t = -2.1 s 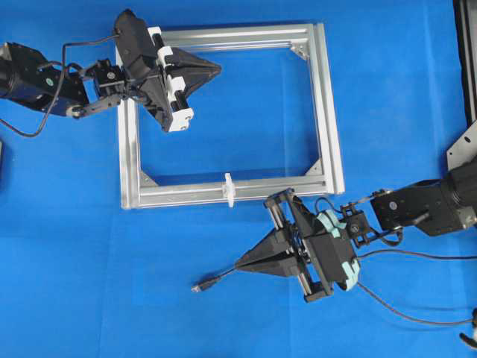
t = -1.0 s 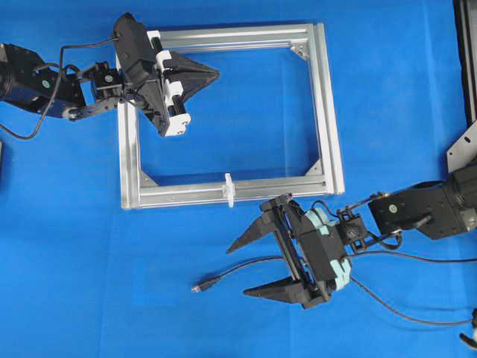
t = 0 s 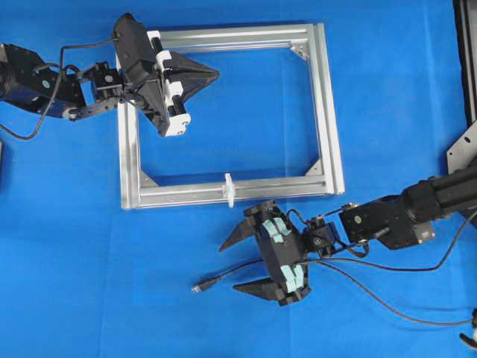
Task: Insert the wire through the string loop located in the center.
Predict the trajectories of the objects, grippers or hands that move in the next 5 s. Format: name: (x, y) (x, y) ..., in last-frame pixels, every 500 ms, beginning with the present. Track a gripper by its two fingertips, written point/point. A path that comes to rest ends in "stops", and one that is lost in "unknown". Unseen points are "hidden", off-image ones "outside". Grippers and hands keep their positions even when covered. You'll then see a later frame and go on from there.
black wire with USB plug: (335, 270) (335, 270) (335, 268) (335, 268) (341, 264) (342, 265) (342, 265) (351, 259) (366, 251) (377, 238) (372, 224)
robot's right gripper: (234, 294)/(220, 249) (231, 283)/(223, 255) (227, 270)/(227, 268) (228, 270)/(228, 269) (236, 267)/(236, 266) (237, 268)/(237, 267) (238, 268)/(237, 267) (242, 267)/(241, 265) (276, 254)/(276, 252) (295, 247)/(294, 246) (286, 209)/(286, 208)

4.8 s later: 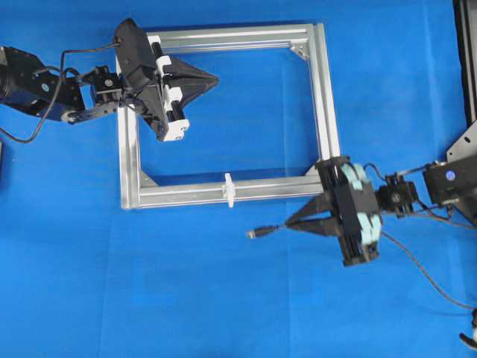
black wire with USB plug: (373, 229) (372, 218) (371, 207) (371, 203) (371, 203) (371, 203) (366, 203) (350, 209) (341, 212) stops
robot's left gripper: (216, 81)/(217, 84) (216, 84)/(217, 87) (216, 84)/(217, 87) (216, 84)/(217, 87) (216, 84)/(217, 87) (217, 84)/(218, 87) (216, 84)/(217, 87) (216, 84)/(217, 87) (216, 84)/(217, 87) (218, 94)/(219, 97) (207, 144)/(207, 147)
robot's right gripper: (291, 232)/(290, 230) (283, 189)/(283, 188) (283, 186)/(283, 185) (283, 186)/(283, 185) (282, 186)/(282, 185) (282, 186)/(282, 184) (275, 186)/(275, 185) (249, 188)/(249, 187) (231, 190)/(231, 189) stops

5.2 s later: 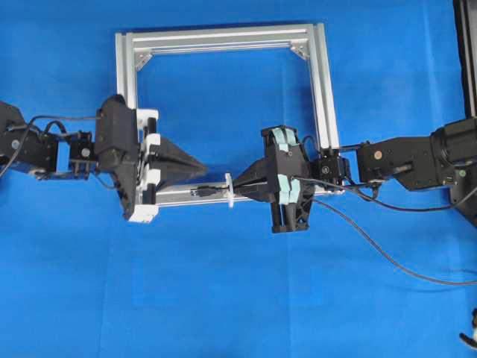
robot's left gripper: (202, 169)/(202, 173) (200, 190)/(199, 194) (201, 179)/(200, 195) (202, 159)/(200, 210) (205, 165)/(204, 214) (208, 166)/(207, 214) (208, 166)/(207, 214) (208, 166)/(207, 214) (208, 166)/(207, 215) (208, 189)/(207, 196) (207, 189)/(207, 196)

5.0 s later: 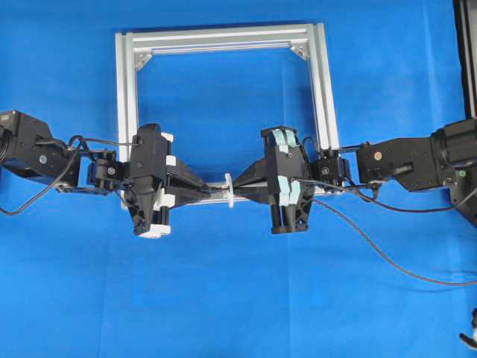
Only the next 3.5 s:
black wire with USB plug: (339, 213) (339, 213) (331, 216) (300, 233) (279, 233) stops
robot's left gripper: (207, 189)/(207, 196) (207, 189)/(207, 196) (195, 187)/(195, 194) (147, 184)/(146, 191) (108, 182)/(107, 189) (108, 181)/(107, 188) (110, 160)/(106, 207) (109, 160)/(105, 207)
robot's right gripper: (231, 193)/(231, 190) (233, 223)/(231, 173) (234, 223)/(231, 173) (236, 223)/(234, 173) (236, 223)/(234, 172) (236, 224)/(234, 173) (238, 226)/(236, 175) (240, 226)/(237, 175)

